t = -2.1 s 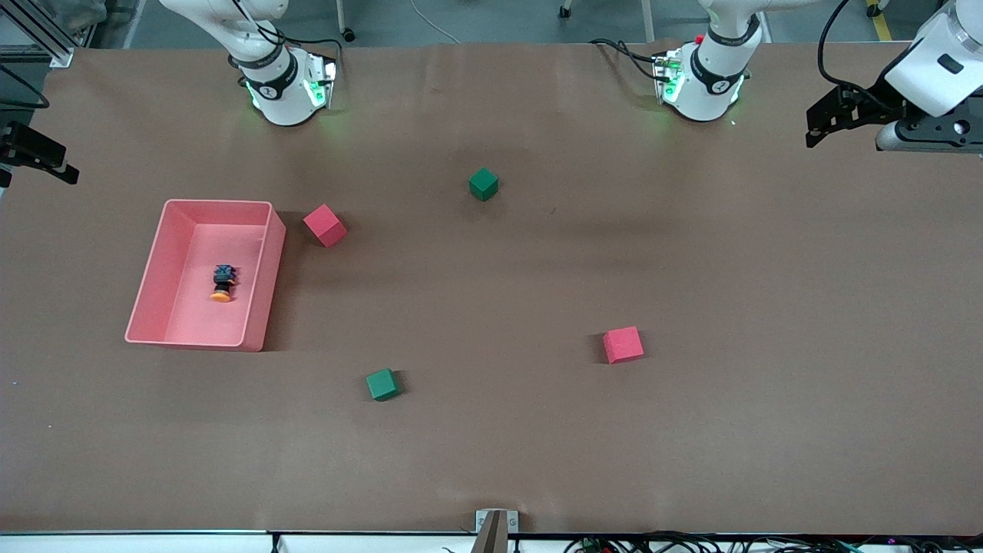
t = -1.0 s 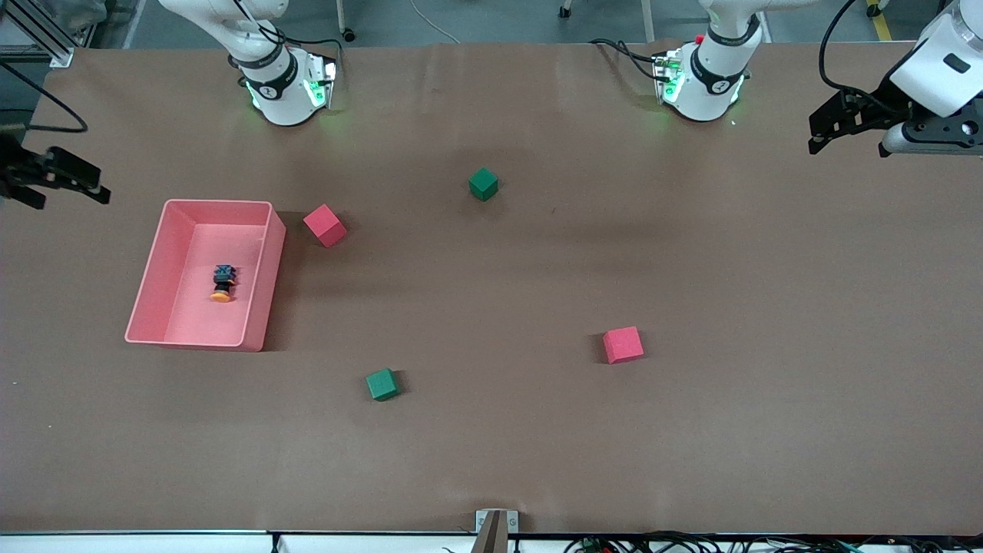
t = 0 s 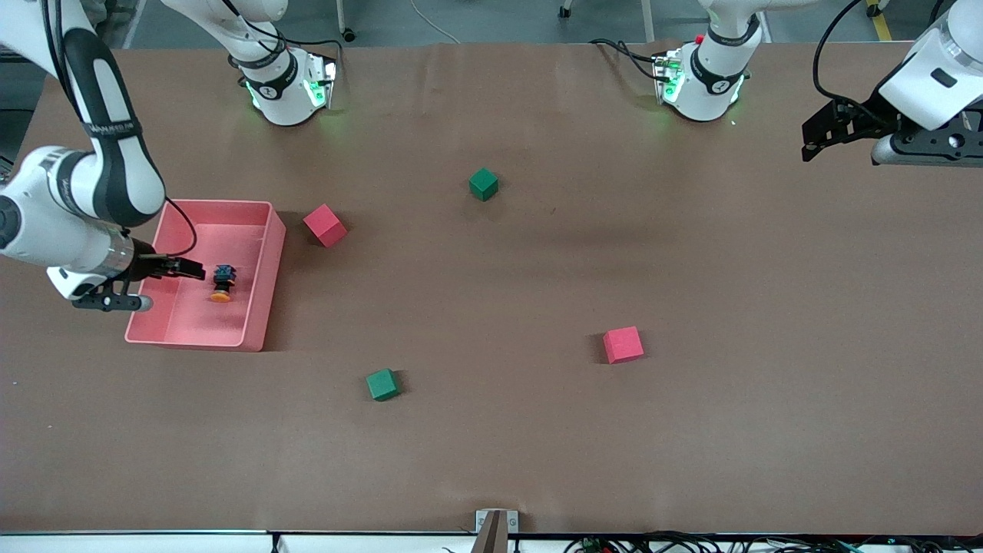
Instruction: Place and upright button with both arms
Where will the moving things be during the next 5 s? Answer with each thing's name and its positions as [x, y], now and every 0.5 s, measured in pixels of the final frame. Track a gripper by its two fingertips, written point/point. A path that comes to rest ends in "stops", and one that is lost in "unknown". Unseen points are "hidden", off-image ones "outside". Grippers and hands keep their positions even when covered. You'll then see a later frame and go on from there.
black push button with orange cap: [223, 283] [223, 283] [223, 283] [223, 283] [212, 279] [199, 275] [213, 268] [307, 255] hidden hidden hidden
robot's left gripper: [806, 157]/[870, 160] [793, 165]/[856, 169] [793, 166]/[855, 170] [789, 166]/[852, 171] [785, 167]/[848, 172] [784, 168]/[846, 174] [784, 169]/[846, 174] [779, 175]/[841, 180] [771, 189]/[831, 195] [747, 205]/[805, 209] [722, 238]/[776, 239]
robot's right gripper: [159, 273]/[200, 274] [180, 292]/[218, 294] [189, 296]/[226, 297] [201, 295]/[237, 296] [216, 296]/[232, 296] [192, 290]/[209, 289] [200, 290]/[220, 286] [338, 276]/[359, 273] [443, 292]/[462, 289] [480, 292]/[498, 290] [477, 299]/[512, 293]

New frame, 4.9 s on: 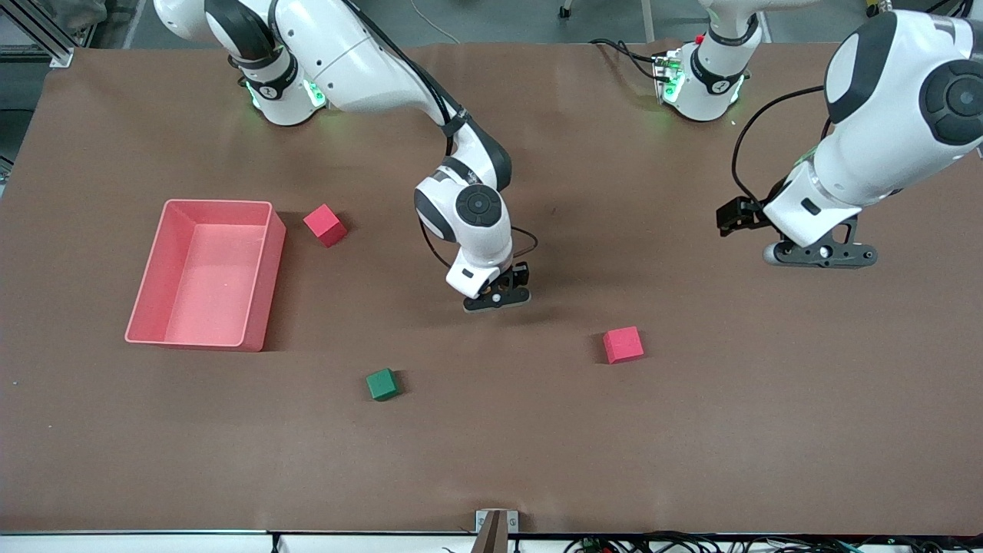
robot's left gripper: [724, 232]/[779, 234] [681, 271]/[731, 268] [593, 288]/[638, 282] [532, 297]/[575, 290] [485, 293]/[527, 288] [470, 293]/[509, 290] [467, 287]/[506, 285] [473, 290]/[511, 287] [482, 287]/[515, 283] [482, 285]/[506, 283] [483, 283]/[501, 281]
robot's right gripper: [481, 296]/[510, 291] [438, 308]/[484, 305] [295, 267]/[353, 273] [136, 234]/[199, 236] [29, 226]/[91, 224] [23, 222]/[84, 220] [34, 227]/[96, 222] [52, 229]/[115, 221] [50, 227]/[113, 219] [50, 226]/[113, 219] [38, 212]/[102, 206]

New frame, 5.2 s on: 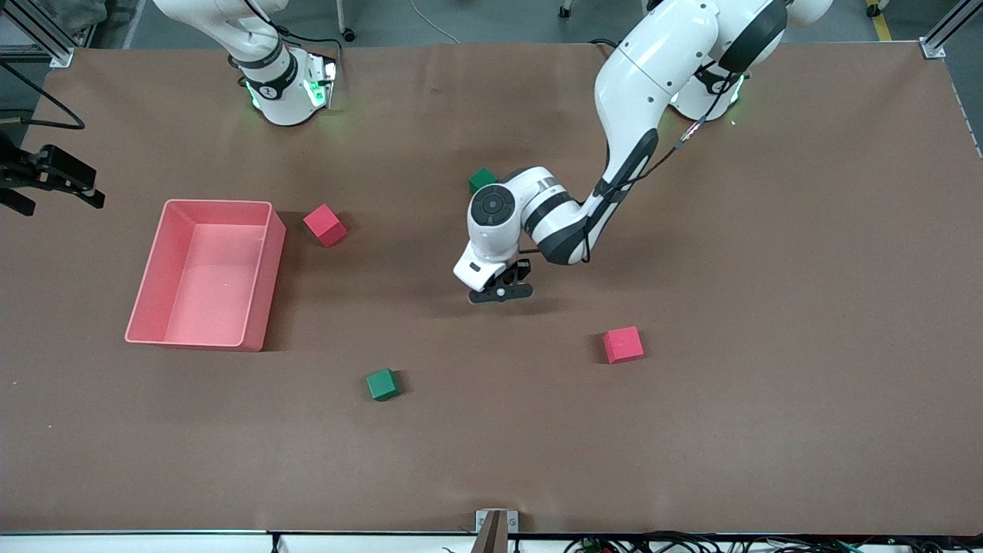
black push button with orange cap: hidden hidden hidden [741, 274] [805, 277] [845, 289] [844, 302] [843, 315] [842, 317] [840, 310] [840, 309]
robot's left gripper: [488, 286]/[506, 284] [535, 281]/[554, 274] [619, 283]/[638, 273] [735, 281]/[755, 270] [796, 284]/[815, 271] [836, 304]/[852, 288] [837, 328]/[847, 309] [841, 341]/[845, 321] [844, 322]/[844, 303] stops
robot's right gripper: [36, 209]/[100, 203] [38, 210]/[102, 203] [42, 212]/[107, 204] [50, 213]/[115, 205] [50, 214]/[114, 205] [48, 217]/[113, 208] [41, 214]/[106, 206] [34, 212]/[100, 205] [15, 210]/[82, 204] stops

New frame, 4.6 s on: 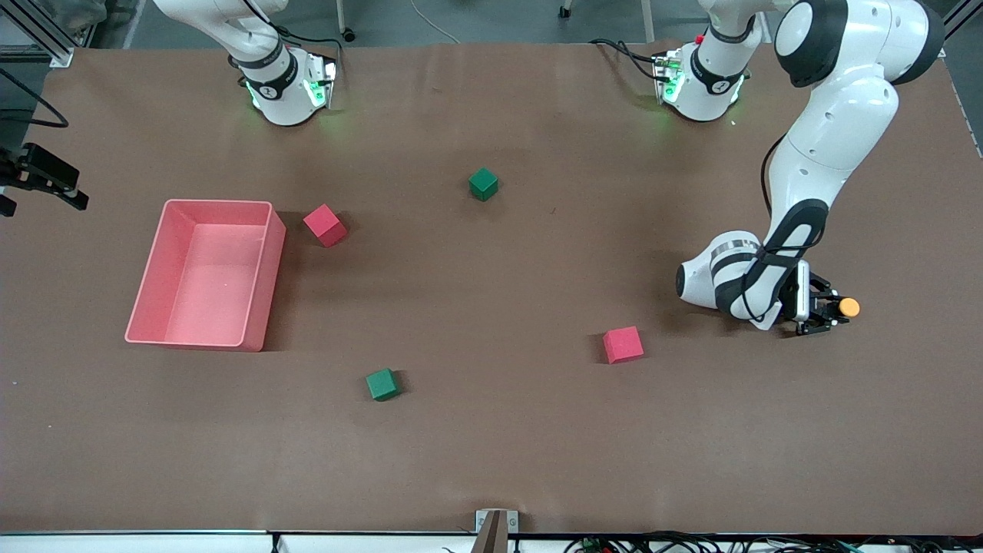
robot's left gripper: [848, 319]/[848, 301] [850, 321]/[850, 297] [847, 328]/[847, 288] [865, 332]/[866, 290] [869, 330]/[873, 285] [839, 324]/[852, 278] [793, 301]/[829, 260] [777, 275]/[825, 245] [777, 254]/[831, 235] [778, 221]/[839, 219] [800, 201]/[862, 204]

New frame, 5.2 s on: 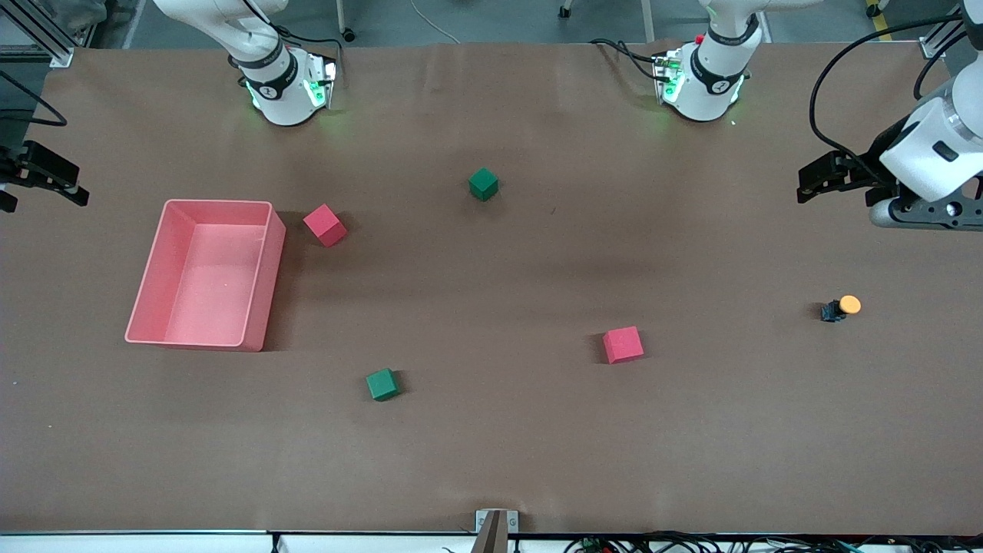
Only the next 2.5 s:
robot's left gripper: [802, 197]/[865, 200] [811, 180]/[875, 182] [821, 170]/[887, 172] [820, 173]/[886, 176] [821, 176]/[889, 178] [819, 168]/[886, 170]

